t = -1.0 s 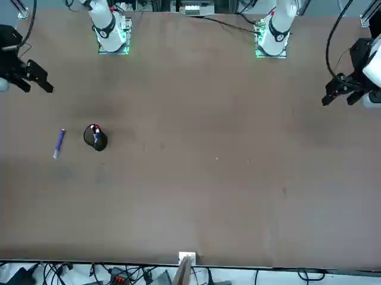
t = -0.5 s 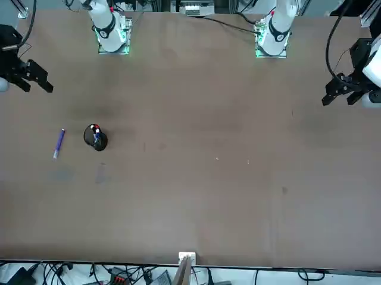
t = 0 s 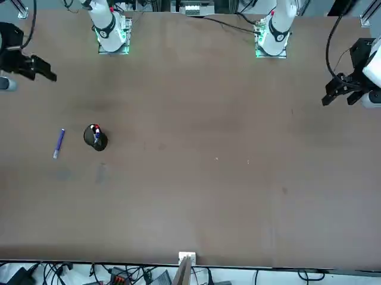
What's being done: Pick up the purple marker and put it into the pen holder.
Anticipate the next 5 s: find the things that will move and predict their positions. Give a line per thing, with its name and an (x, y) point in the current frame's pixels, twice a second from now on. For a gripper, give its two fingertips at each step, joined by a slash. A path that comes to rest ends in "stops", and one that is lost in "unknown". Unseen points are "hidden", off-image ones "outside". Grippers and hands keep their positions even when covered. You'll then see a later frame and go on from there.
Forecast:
purple marker: (59, 144) (59, 144) (59, 144) (59, 144) (59, 144) (59, 144) (59, 144) (59, 143) (60, 143) (57, 140) (49, 138)
left gripper: (55, 80)/(33, 78) (50, 91)/(45, 90) (54, 132)/(51, 131) (60, 154)/(61, 151) (62, 156)/(61, 152) (63, 158)/(62, 152) (60, 157)/(60, 153) (58, 156)/(59, 153) (57, 156)/(59, 153) (57, 154)/(58, 151) (47, 154)/(49, 151)

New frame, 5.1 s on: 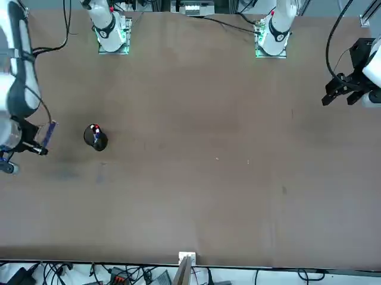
purple marker: (47, 138) (52, 137) hidden hidden hidden hidden hidden hidden hidden hidden (96, 138)
left gripper: (45, 154)/(47, 151) (50, 158)/(53, 155) (55, 156)/(59, 154) (60, 152)/(63, 149) (67, 150)/(70, 147) (65, 133)/(65, 126) (67, 132)/(68, 123) (68, 134)/(71, 121) (68, 136)/(73, 112) (71, 137)/(76, 103) (84, 145)/(81, 122)

